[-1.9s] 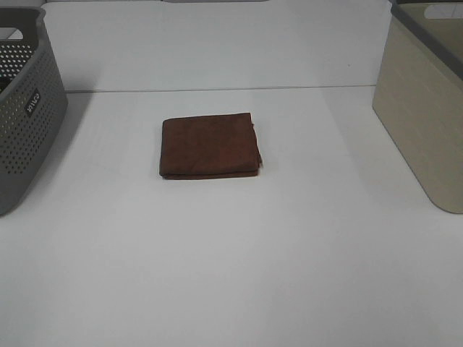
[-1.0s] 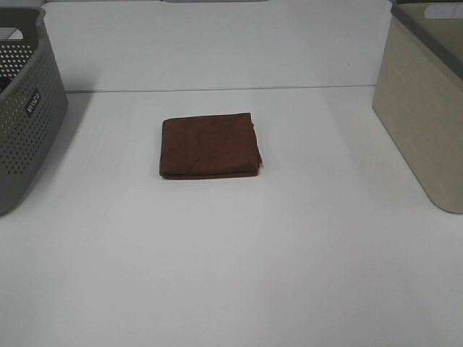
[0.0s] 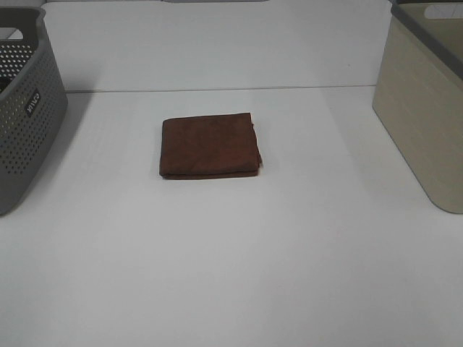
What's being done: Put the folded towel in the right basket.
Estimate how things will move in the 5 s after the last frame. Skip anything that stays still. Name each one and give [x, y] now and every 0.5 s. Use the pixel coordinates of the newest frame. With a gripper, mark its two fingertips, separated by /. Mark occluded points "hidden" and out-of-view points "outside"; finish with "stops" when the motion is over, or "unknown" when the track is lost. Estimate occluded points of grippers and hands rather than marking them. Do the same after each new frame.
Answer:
black robot gripper: outside outside outside outside outside outside [382, 9]/[414, 25] [315, 38]/[353, 50] [254, 92]/[287, 104] [244, 122]/[274, 135] [232, 136]/[261, 148]

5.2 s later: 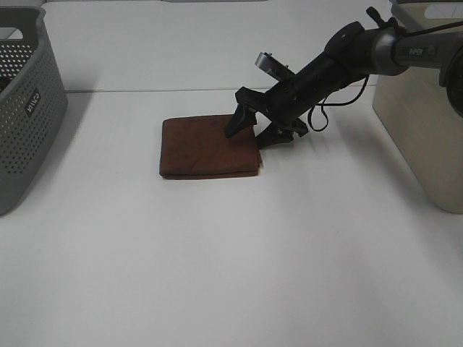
folded brown towel: [210, 146] [208, 145] [225, 130] [271, 65] [347, 20] [439, 14] [458, 38] hidden hidden hidden hidden
black robot gripper: [227, 137]/[255, 147] [236, 142]/[242, 143] [236, 111]/[240, 111] outside outside outside outside outside outside outside outside

